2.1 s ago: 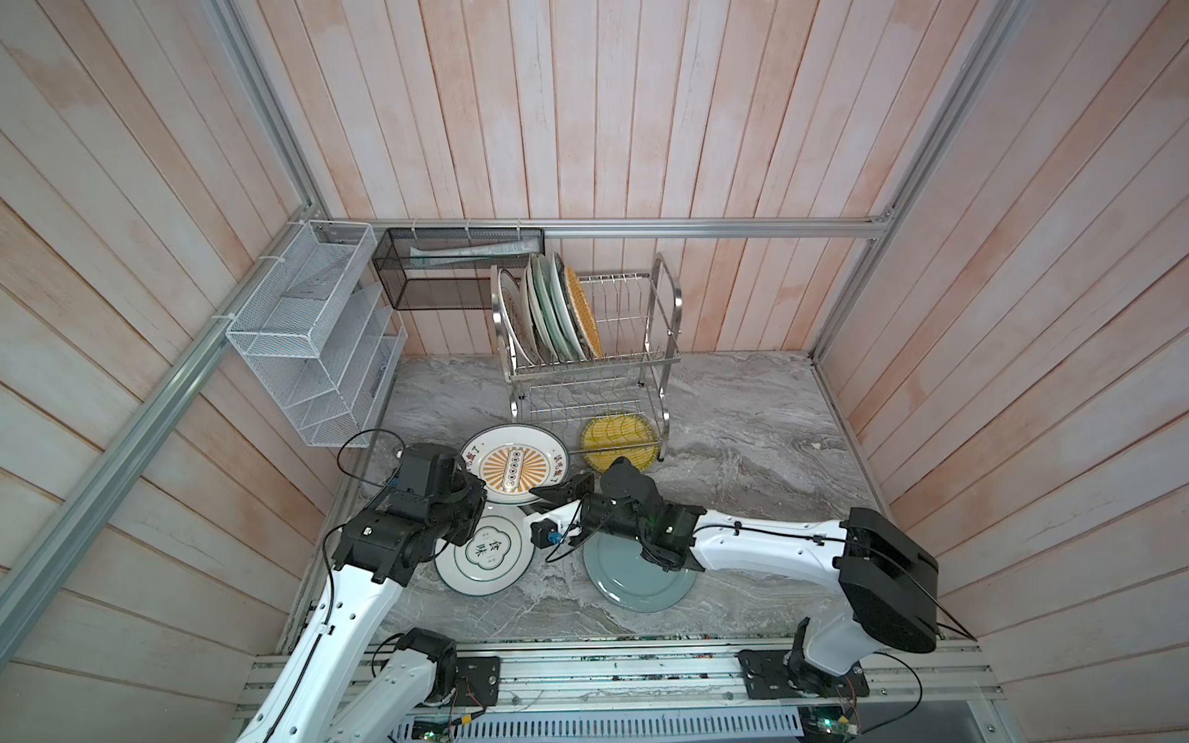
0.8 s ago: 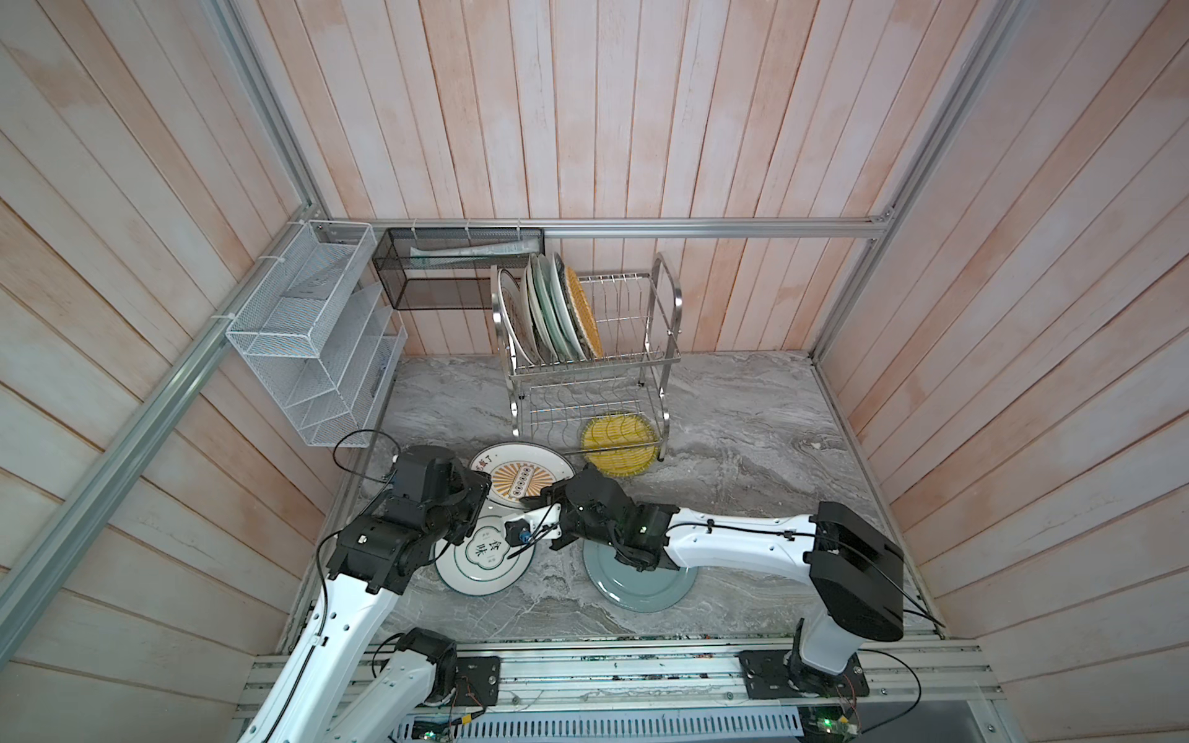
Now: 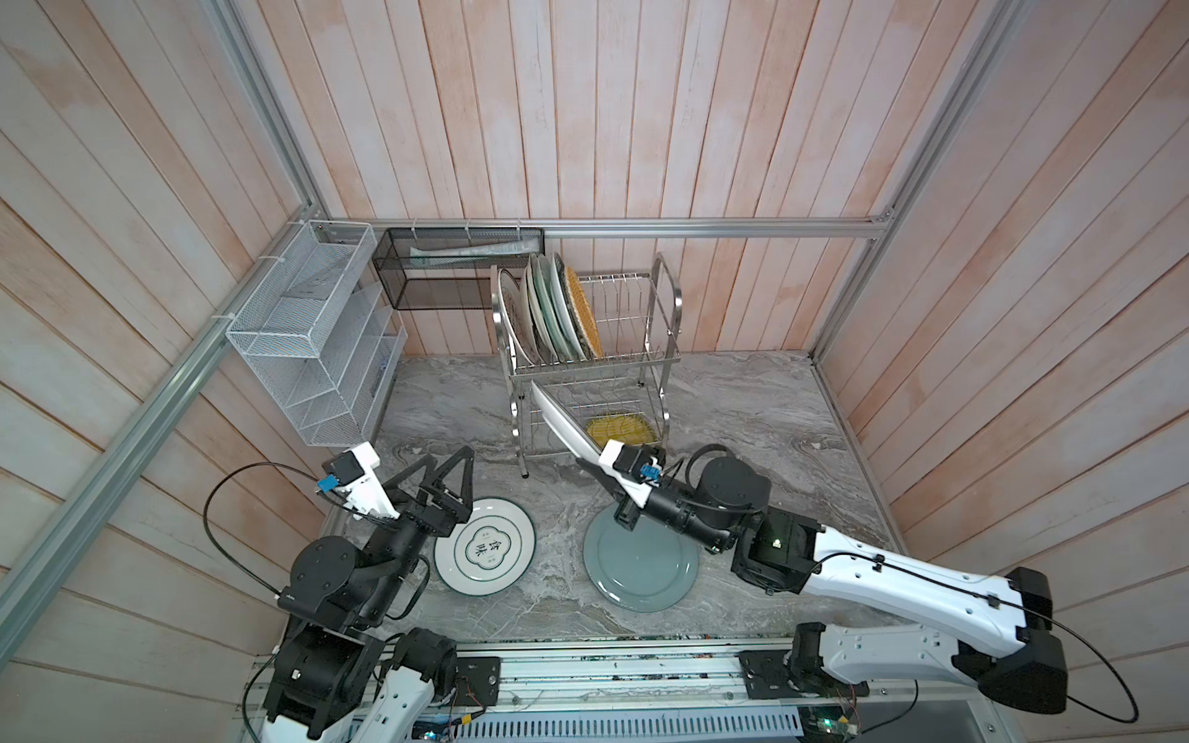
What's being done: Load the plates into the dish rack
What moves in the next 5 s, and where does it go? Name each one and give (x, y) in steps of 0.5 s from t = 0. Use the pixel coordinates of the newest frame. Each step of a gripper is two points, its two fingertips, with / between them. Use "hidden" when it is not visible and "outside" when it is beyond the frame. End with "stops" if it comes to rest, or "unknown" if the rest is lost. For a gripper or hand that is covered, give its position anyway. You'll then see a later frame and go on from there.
white plate with orange sunburst pattern: (567, 425) (628, 311) (637, 279) (626, 290) (621, 297) (617, 298) (608, 296) (603, 299) (597, 302) stops
robot's left gripper: (435, 456)/(472, 450) (454, 474)/(496, 483) stops
robot's right gripper: (578, 460)/(581, 454) (641, 309)/(645, 306) (633, 276)/(636, 275) (619, 282)/(623, 282) (617, 288)/(620, 288) (609, 289)/(613, 289) (600, 288)/(603, 288) (594, 295)/(599, 294) (587, 301)/(601, 298) stops

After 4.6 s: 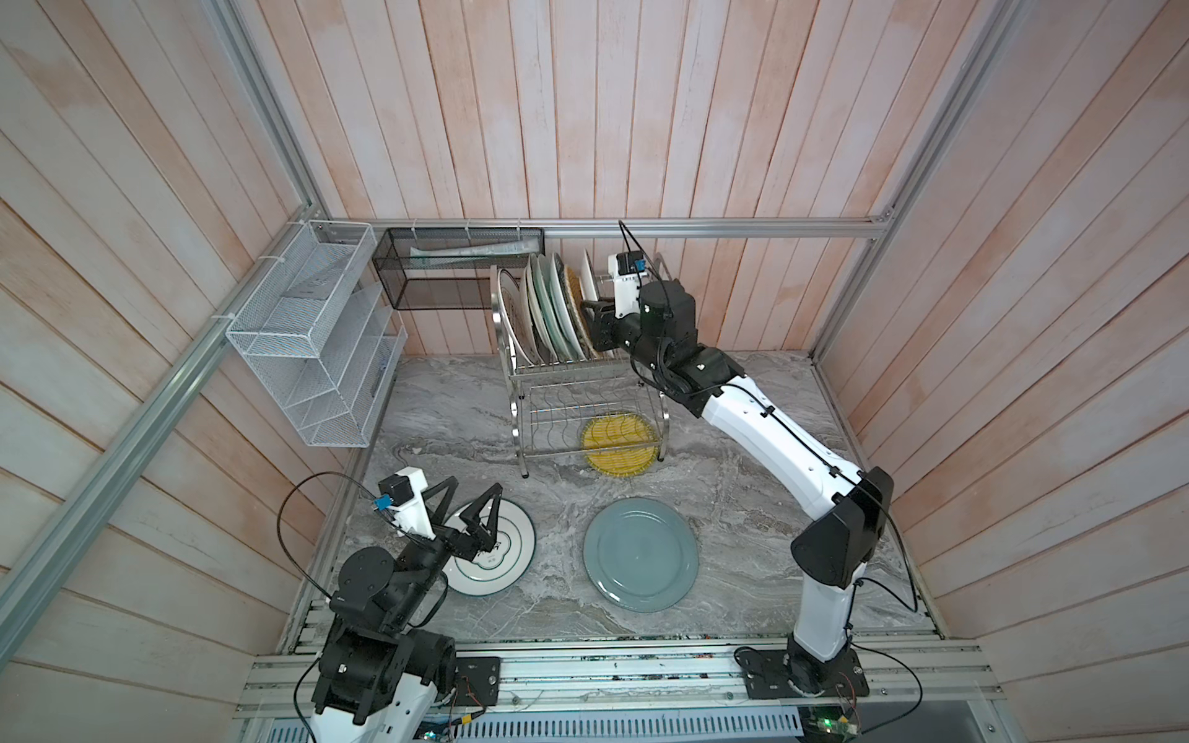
white plate with dark rim and emblem: (485, 546) (485, 546) (485, 546) (485, 546) (485, 546) (486, 545) (494, 534) (497, 529) (499, 525) (501, 519) (491, 529)
robot's left gripper: (457, 479)/(500, 486) (457, 478)/(500, 485) (454, 519)/(487, 492) (437, 591)/(455, 541) (454, 595)/(474, 548) (466, 594)/(486, 550) (484, 581)/(494, 549) (488, 575)/(492, 552) (491, 572)/(495, 549) (496, 559)/(496, 555) (482, 570)/(482, 568)
robot's right gripper: (579, 305)/(597, 302) (582, 307)/(601, 303) (633, 343)/(654, 336) (642, 434)/(672, 416) (614, 477)/(641, 462) (613, 483)/(639, 468) (616, 481)/(643, 470) (628, 480)/(657, 473) (626, 480)/(653, 474) (630, 476)/(657, 471) (634, 479)/(664, 470)

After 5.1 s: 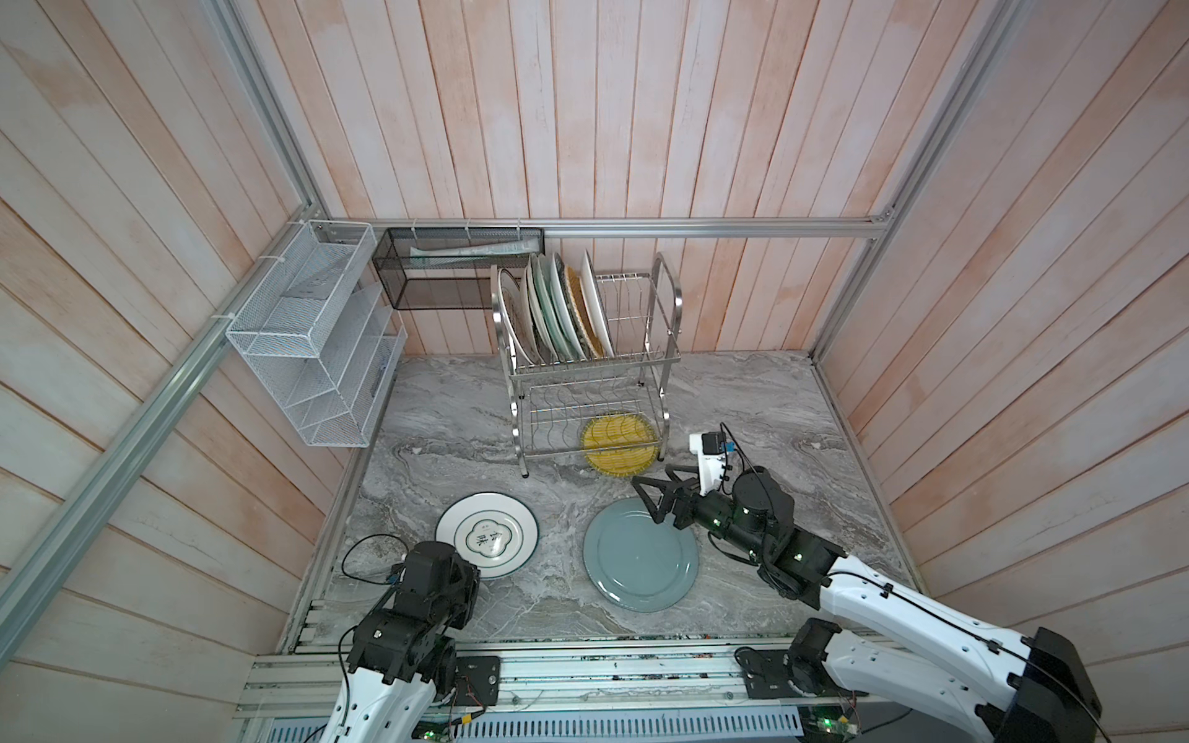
white plate with dark rim and emblem: (487, 535) (488, 496) (530, 477) (561, 464) (561, 472) (578, 464) (606, 389) (635, 313) (640, 278) (627, 291) (626, 295)
robot's left gripper: (477, 575)/(477, 572) (468, 529)/(469, 527) (509, 512)/(510, 509) (537, 498)/(538, 495) (538, 497)/(539, 494) (514, 497)/(542, 452) (479, 456)/(516, 448) (495, 476)/(540, 494) (506, 492)/(548, 515) stops
robot's right gripper: (634, 479)/(666, 468) (612, 504)/(642, 465) (577, 526)/(593, 473) (570, 513)/(578, 480) (567, 505)/(567, 501) (581, 498)/(582, 495) (620, 452)/(623, 448) (659, 307)/(663, 305) (634, 286)/(636, 285) (622, 294)/(625, 293) (620, 299)/(623, 298)

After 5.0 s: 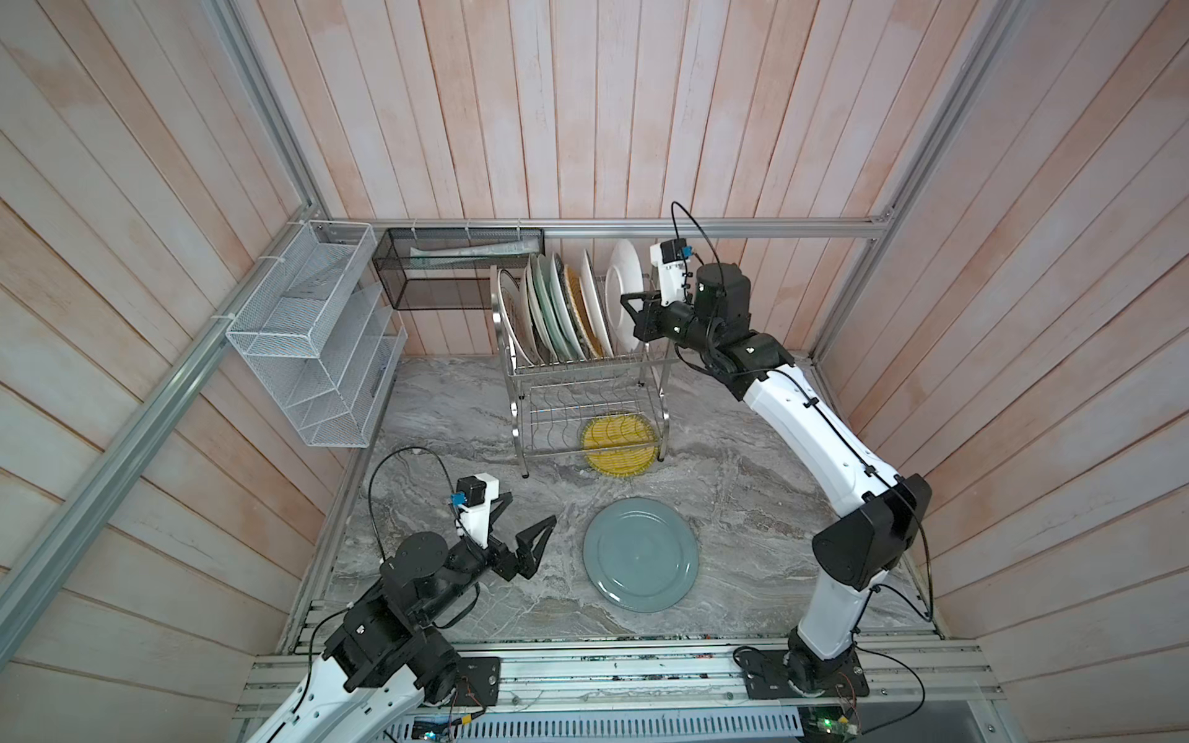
robot's left gripper: (514, 496)/(555, 520) (514, 496)/(556, 519) (514, 496)/(556, 520) (514, 497)/(556, 520) (515, 497)/(556, 520) (515, 497)/(557, 520) (516, 497)/(558, 519) (517, 502)/(559, 517) (547, 546)/(583, 546) (573, 579)/(600, 575) (583, 568)/(601, 561)
robot's right gripper: (620, 299)/(623, 298) (618, 292)/(621, 292) (613, 297)/(616, 296) (612, 306)/(615, 305) (609, 325)/(617, 322) (604, 332)/(616, 328) (613, 329)/(629, 324) (626, 349)/(651, 340) (671, 420)/(710, 402) (671, 476)/(701, 457) (671, 495)/(698, 476)

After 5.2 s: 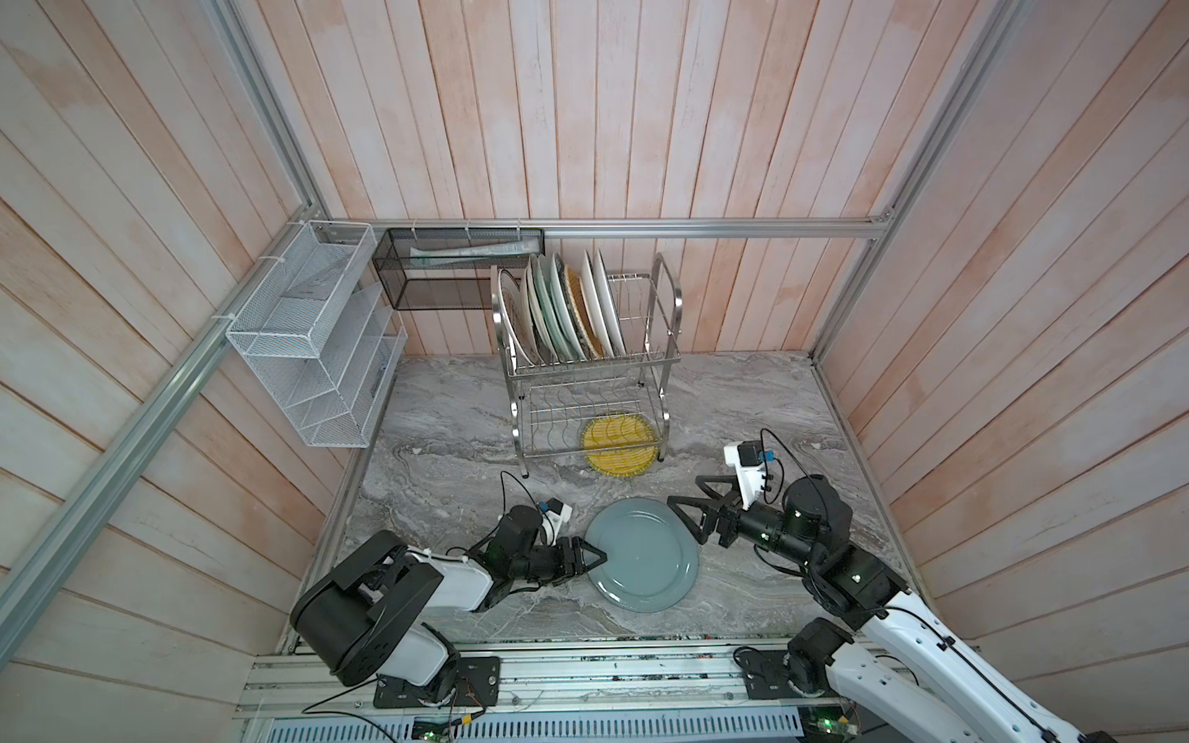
large grey-teal plate: (641, 554) (640, 549) (617, 526) (572, 493) (559, 472) (564, 464) (569, 462) (576, 462) (602, 452) (649, 363) (674, 266)
robot's left gripper: (590, 566)/(606, 558) (603, 558)/(605, 557) (575, 536)/(577, 535) (528, 512)/(530, 510) (528, 488)/(529, 486) (536, 482)/(538, 479) (539, 480)/(541, 477) (541, 474)/(542, 471) (526, 459)/(555, 430) (517, 459)/(552, 470) (512, 488)/(549, 516)
robot's right gripper: (669, 498)/(696, 480) (671, 497)/(697, 478) (668, 490)/(693, 473) (645, 471)/(677, 447) (617, 511)/(641, 463) (596, 524)/(610, 478) (586, 508)/(592, 486) (585, 500)/(586, 496) (618, 493)/(620, 489) (654, 412)/(658, 409) (680, 280)/(684, 278)

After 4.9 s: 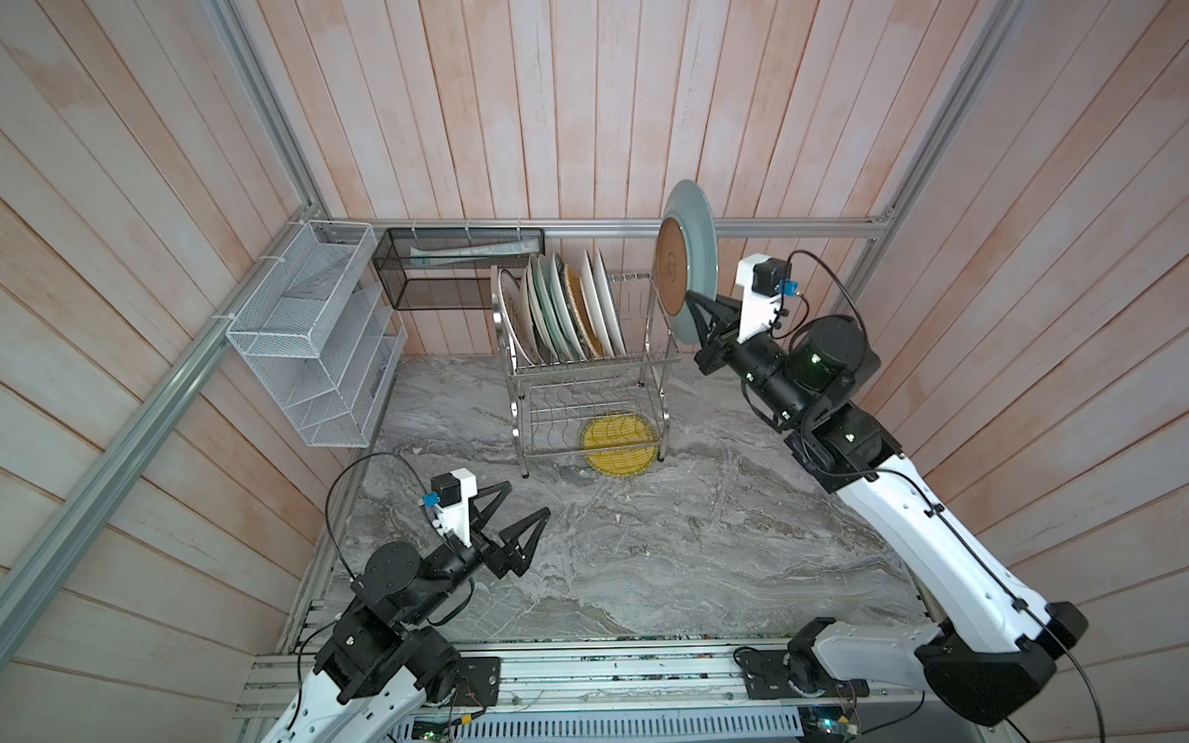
large grey-teal plate: (686, 262) (643, 279) (645, 286) (640, 281) (633, 285) (629, 289) (633, 286) (641, 279) (636, 282) (628, 290) (619, 297)
robot's right gripper: (686, 294)/(690, 292) (647, 294)/(650, 293) (646, 295)/(649, 295) (642, 290)/(645, 289) (635, 292)/(638, 291) (630, 295)/(633, 294) (629, 295)/(633, 294) (643, 284)/(647, 283) (636, 299)/(639, 298) (628, 305)/(632, 304) (616, 308)/(628, 303)

